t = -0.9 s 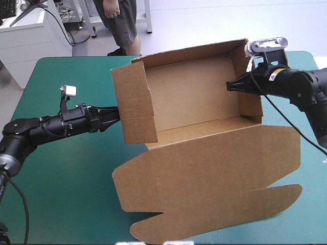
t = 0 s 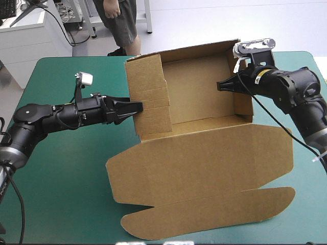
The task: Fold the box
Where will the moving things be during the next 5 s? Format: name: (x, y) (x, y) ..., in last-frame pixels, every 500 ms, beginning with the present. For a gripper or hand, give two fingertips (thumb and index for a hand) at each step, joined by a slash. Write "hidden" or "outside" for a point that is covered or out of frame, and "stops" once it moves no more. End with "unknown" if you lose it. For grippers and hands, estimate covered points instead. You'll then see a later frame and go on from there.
brown cardboard box: (197, 139) (194, 135) (192, 132) (191, 145) (187, 164) (181, 173) stops
left gripper: (143, 108)/(141, 104) (145, 101)/(142, 96) (141, 98)/(138, 95) (141, 104)/(137, 102) (140, 116)/(136, 115) (137, 125)/(133, 124) (141, 130)/(136, 129) (147, 127)/(126, 125) (122, 123)/(108, 118) (97, 168)/(90, 156) (93, 196)/(84, 182)
right gripper: (237, 89)/(240, 89) (236, 87)/(240, 86) (236, 85)/(240, 85) (234, 94)/(237, 93) (227, 108)/(230, 107) (218, 119)/(222, 119) (216, 125)/(220, 124) (206, 128)/(228, 125) (215, 119)/(236, 115) (214, 119)/(234, 115) (208, 125)/(229, 122)

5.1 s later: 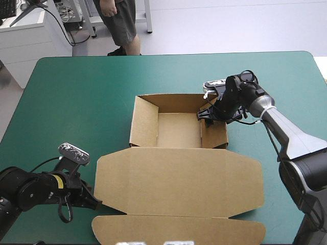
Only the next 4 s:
brown cardboard box: (179, 175) (185, 180) (214, 161) (258, 147) (273, 150) (275, 151) stops
left gripper: (92, 200)/(83, 186) (92, 200)/(83, 186) (92, 200)/(83, 186) (91, 198)/(83, 184) (91, 197)/(83, 183) (90, 198)/(82, 185) (90, 200)/(81, 186) (86, 202)/(80, 186) (88, 211)/(83, 194)
right gripper: (207, 126)/(228, 124) (214, 124)/(218, 124) (241, 101)/(245, 101) (307, 98)/(311, 98) (326, 105)/(326, 106) (316, 94)/(323, 95) (304, 82)/(320, 83) (266, 77)/(287, 76) (259, 140)/(279, 138)
human hand: (116, 13)/(112, 16) (102, 9)/(98, 12) (105, 4)/(101, 7) (107, 3)/(103, 6) (104, 3)/(101, 5) (108, 3)/(104, 5) (112, 3)/(108, 6) (130, 6)/(126, 10) (127, 9)/(123, 13)

